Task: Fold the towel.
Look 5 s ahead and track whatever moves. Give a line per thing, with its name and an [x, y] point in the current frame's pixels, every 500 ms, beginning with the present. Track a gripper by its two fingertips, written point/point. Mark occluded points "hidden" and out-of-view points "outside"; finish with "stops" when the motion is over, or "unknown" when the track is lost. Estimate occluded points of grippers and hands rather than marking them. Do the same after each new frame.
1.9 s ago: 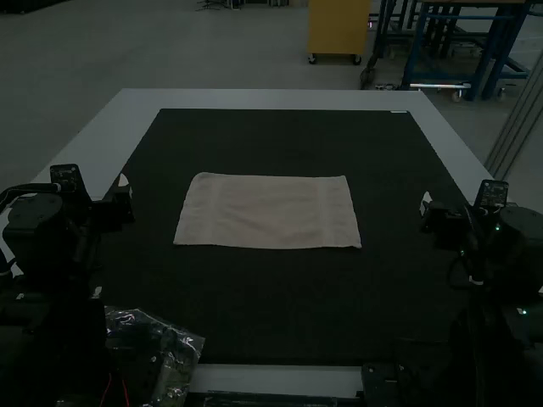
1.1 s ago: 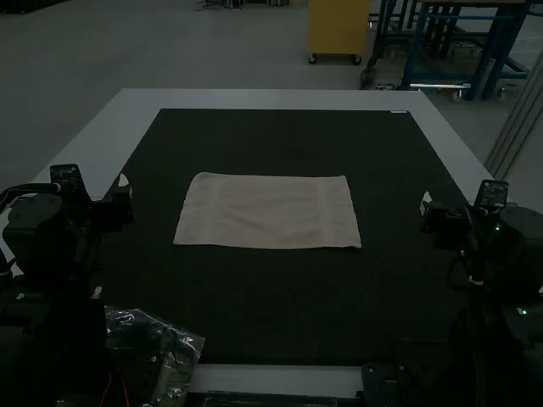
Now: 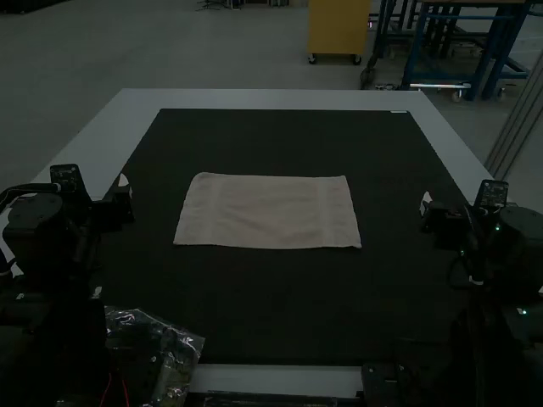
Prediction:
robot's left gripper: [67, 186]/[119, 180] [67, 186]/[119, 181] [53, 166]/[109, 159] [45, 150]/[107, 158] [88, 131]/[137, 131] [132, 165]/[172, 171] [146, 196]/[178, 196] [169, 189]/[198, 191] [170, 185]/[199, 187] stops
robot's right gripper: [428, 195]/[477, 196] [428, 195]/[477, 196] [448, 165]/[505, 165] [454, 164]/[515, 151] [433, 126]/[482, 123] [393, 187]/[430, 190] [359, 183]/[392, 182] [349, 191]/[380, 189] [343, 191]/[372, 188] [339, 186]/[367, 183] [329, 185]/[356, 181]

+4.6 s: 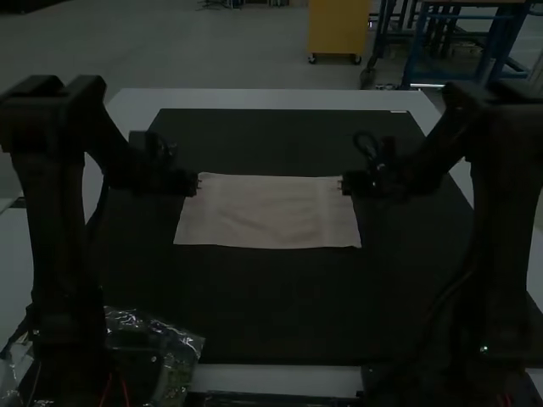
beige towel: [268, 212] [268, 212] [267, 211] [267, 211] [267, 210] [266, 209] [265, 214] [265, 220] [265, 226] [265, 228] [262, 230]
robot's left gripper: [171, 182]/[199, 185] [171, 183]/[199, 185] [171, 186]/[199, 189] [192, 187]/[192, 187] [188, 184]/[188, 184] [183, 182]/[183, 182] [176, 189]/[176, 189] [172, 192]/[172, 192] [168, 208]/[168, 208] [166, 215]/[166, 215] [148, 229]/[171, 238]
robot's right gripper: [338, 184]/[366, 180] [327, 187]/[353, 183] [326, 187]/[353, 182] [339, 185]/[339, 185] [343, 181]/[343, 181] [349, 175]/[349, 175] [351, 181]/[351, 181] [353, 185]/[353, 185] [355, 206]/[355, 206] [358, 218]/[358, 218] [360, 225]/[380, 222]

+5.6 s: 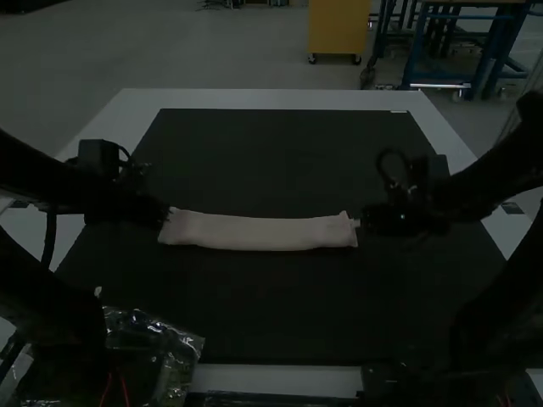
beige towel: [259, 231] [259, 231] [259, 231] [259, 231] [261, 231] [269, 230] [268, 228] [250, 226] [238, 226] [231, 226] [227, 228]
robot's left gripper: [133, 204]/[168, 215] [133, 202]/[168, 208] [132, 194]/[167, 195] [132, 195]/[167, 196] [132, 193]/[167, 194] [132, 194]/[167, 195] [129, 190]/[165, 192] stops
robot's right gripper: [354, 223]/[383, 219] [356, 199]/[385, 194] [345, 221]/[373, 218] [332, 229]/[358, 225] [343, 225]/[348, 225] [360, 221]/[360, 221] [327, 212]/[327, 212] [271, 202]/[271, 202] [240, 206]/[240, 206] [220, 206]/[220, 206] [205, 213]/[210, 213]

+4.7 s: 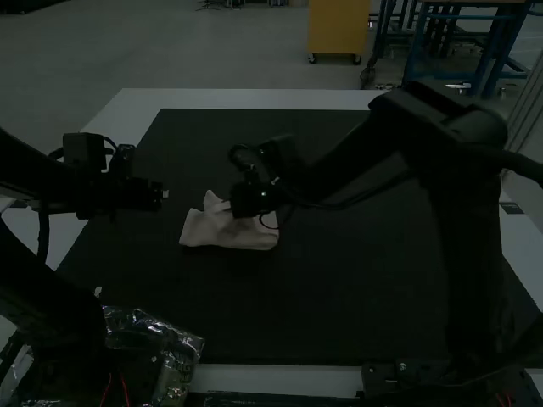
robot's right gripper: [214, 207]/[214, 207] [198, 215]/[210, 213] [188, 208]/[202, 210] [204, 189]/[219, 188] [201, 213]/[215, 203] [201, 224]/[214, 212] [198, 237]/[213, 222] [197, 237]/[204, 230] [186, 224]/[186, 224] [175, 230]/[186, 222] [186, 200]/[186, 200]

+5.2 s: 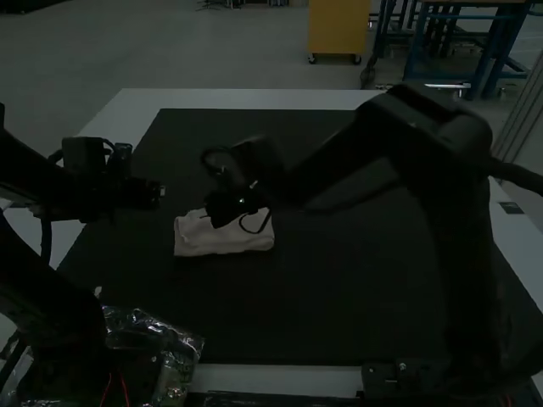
robot's left gripper: [123, 187]/[160, 189] [122, 185]/[160, 188] [122, 184]/[160, 187] [123, 186]/[160, 187] [127, 151]/[165, 151] [127, 108]/[167, 111] [94, 81]/[144, 85] [34, 84]/[100, 89] [38, 94]/[108, 107] [83, 162]/[136, 168] [96, 182]/[144, 187]
robot's right gripper: [189, 211]/[189, 211] [189, 231]/[189, 231] [185, 234]/[185, 234] [190, 227]/[190, 227] [199, 137]/[199, 137] [295, 41]/[303, 41] [400, 17]/[441, 10] [485, 42]/outside [448, 104]/[507, 97] [426, 178]/[476, 176] [425, 197]/[474, 193]

